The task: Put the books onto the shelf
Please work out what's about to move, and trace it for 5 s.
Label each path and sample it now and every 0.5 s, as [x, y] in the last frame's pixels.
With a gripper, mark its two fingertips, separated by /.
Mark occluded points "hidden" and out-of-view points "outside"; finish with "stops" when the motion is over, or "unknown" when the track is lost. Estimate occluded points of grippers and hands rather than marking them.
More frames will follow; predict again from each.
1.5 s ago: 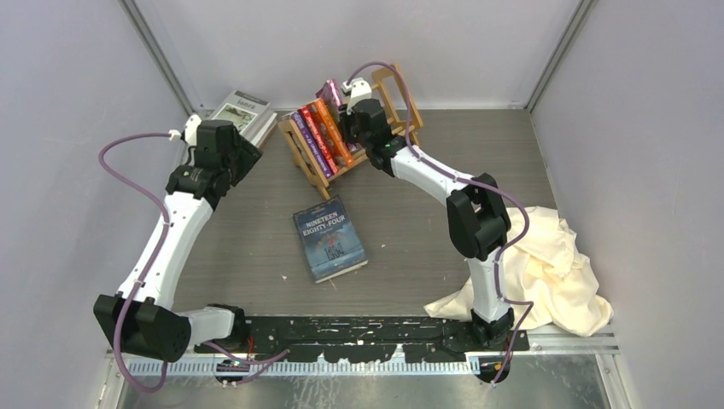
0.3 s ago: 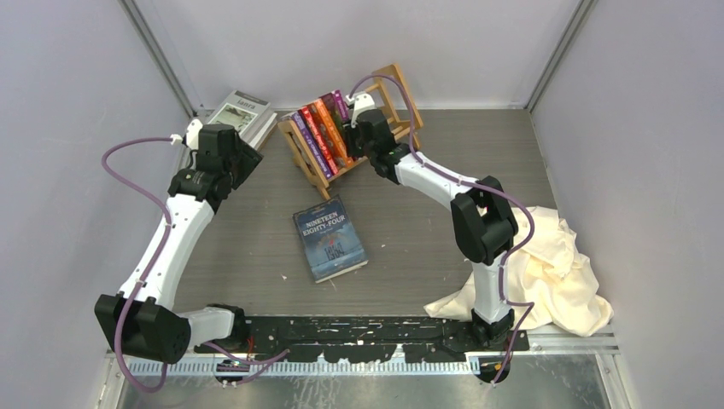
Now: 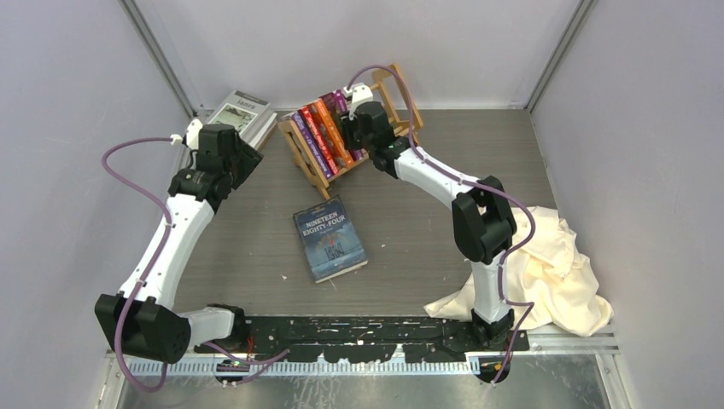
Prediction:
robot's left gripper: [245, 170]/[257, 154] [245, 169]/[258, 153] [245, 170]/[258, 154] [247, 170]/[259, 153] [247, 169]/[259, 153] [247, 169]/[259, 153] [247, 169]/[259, 153] [247, 170]/[259, 154] [246, 175]/[258, 159] [253, 200]/[265, 183] [272, 228]/[283, 213]
robot's right gripper: [343, 134]/[354, 130] [343, 135]/[355, 131] [344, 136]/[352, 133] [341, 138]/[348, 135] [339, 140]/[345, 137] [335, 143]/[342, 139] [331, 143]/[344, 135] [332, 142]/[346, 133] [335, 140]/[350, 132] [342, 151]/[359, 142] [346, 198]/[365, 189]

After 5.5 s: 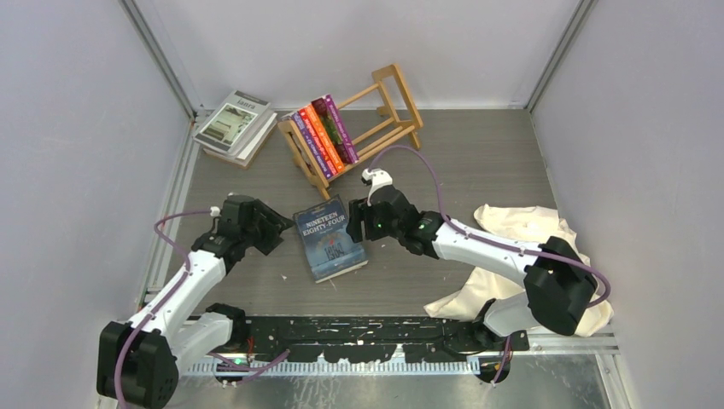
robot's left gripper: [283, 238]/[293, 223] [288, 238]/[298, 222] [290, 242]/[300, 227] [294, 243]/[304, 228] [298, 245]/[309, 231] [303, 248]/[314, 234] [302, 243]/[313, 230] [300, 243]/[311, 228] [299, 240]/[311, 224] stops
robot's right gripper: [348, 229]/[369, 222] [345, 239]/[367, 233] [346, 246]/[367, 242] [343, 246]/[363, 246] [340, 247]/[356, 250] [346, 250]/[356, 252] [354, 248]/[359, 250] [353, 243]/[357, 245] [349, 233]/[352, 237] [346, 225]/[348, 230] [344, 225]/[345, 231]

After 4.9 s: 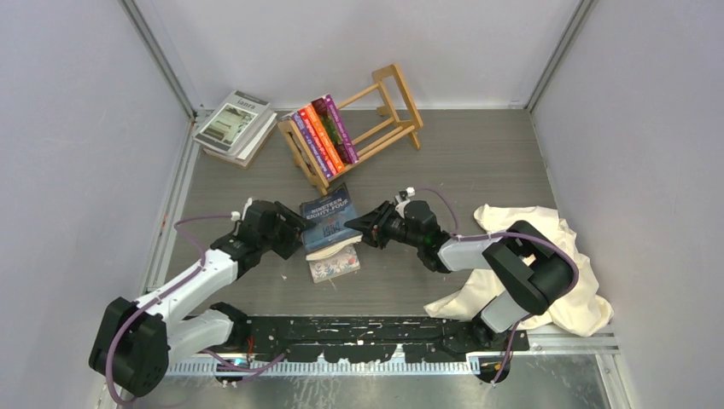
blue Nineteen Eighty-Four book: [330, 223] [324, 228] [320, 227] [312, 231] [299, 229] [301, 220] [305, 213] [306, 213] stops
robot's left gripper: [302, 242]/[313, 223] [305, 240]/[311, 223] [300, 228]/[301, 223] [289, 225]/[291, 221] [277, 218]/[280, 214] [286, 203]/[290, 200] [289, 196]/[294, 193] stops
robot's right gripper: [345, 224]/[347, 230] [337, 231]/[339, 237] [337, 231]/[338, 237] [336, 234]/[339, 245] [340, 237]/[349, 245] [332, 229]/[349, 224] [319, 252]/[335, 237] [300, 262]/[315, 244] [287, 254]/[304, 238] [290, 240]/[304, 229] [296, 233]/[302, 229]

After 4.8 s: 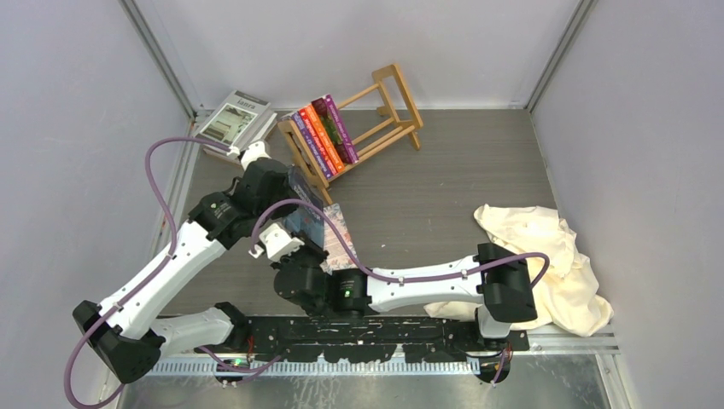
blue Nineteen Eighty-Four book: [305, 209] [315, 211] [322, 210] [325, 206] [333, 203] [340, 201] [342, 197] [343, 194] stops
robot's left gripper: [292, 199]/[297, 197] [287, 189]/[304, 180] [281, 182]/[299, 167] [303, 177]/[319, 160] [315, 180]/[329, 164] [323, 176]/[330, 166] [327, 172]/[329, 168] [320, 165]/[322, 161] [316, 157]/[319, 154] stops
robot's right gripper: [296, 233]/[301, 229] [311, 231]/[317, 226] [323, 226]/[329, 221] [333, 229]/[338, 223] [340, 223]/[344, 217] [340, 220]/[344, 213] [340, 220]/[344, 213] [339, 223]/[354, 208] [336, 221]/[354, 206] [320, 214]/[342, 197] [323, 207]/[346, 192]

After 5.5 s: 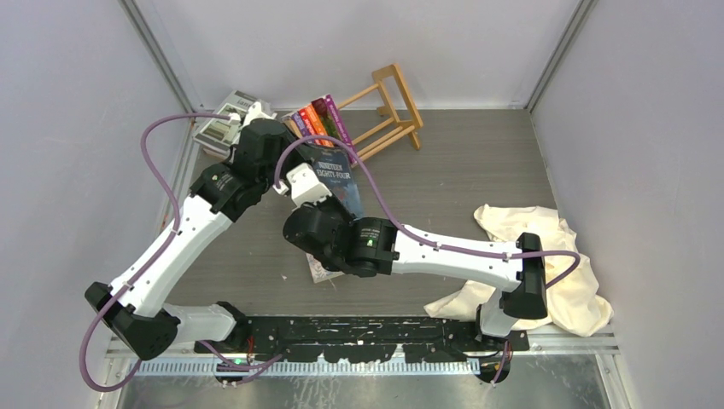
blue Nineteen Eighty-Four book: [334, 184] [335, 181] [336, 177] [355, 182] [369, 162] [379, 126] [361, 101] [351, 103] [349, 108] stops
robot's left gripper: [315, 156]/[319, 153] [314, 153]/[318, 150] [313, 151]/[321, 145] [301, 136]/[310, 128] [289, 135]/[298, 127] [278, 143]/[285, 134] [269, 158]/[276, 149] [268, 162]/[275, 154] [271, 170]/[278, 162] stops
robot's right gripper: [327, 197]/[332, 195] [327, 196]/[333, 192] [333, 195]/[340, 191] [352, 196]/[359, 192] [372, 167]/[379, 164] [385, 119]/[391, 117] [363, 102]/[368, 99] [353, 102]/[359, 100] [352, 118]/[357, 116] [353, 124]/[358, 122] [358, 124]/[363, 122]

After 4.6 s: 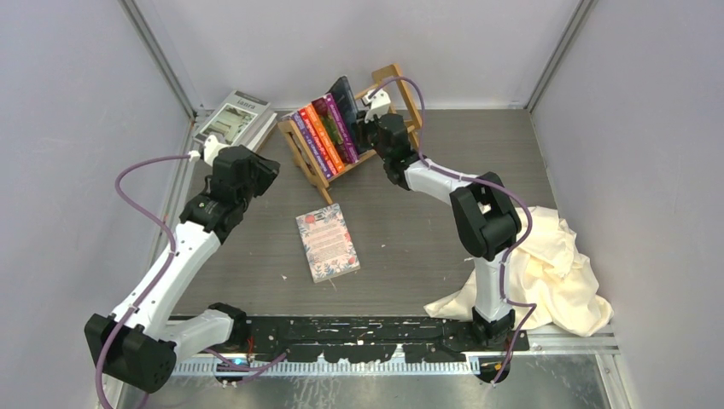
robot's right gripper: [355, 124]/[360, 122] [357, 123]/[363, 121] [354, 121]/[361, 118] [353, 116]/[362, 113] [351, 115]/[356, 113] [348, 116]/[354, 114] [346, 116]/[351, 114] [345, 112]/[350, 109] [337, 118]/[342, 115] [335, 124]/[342, 120] [330, 121]/[346, 111]

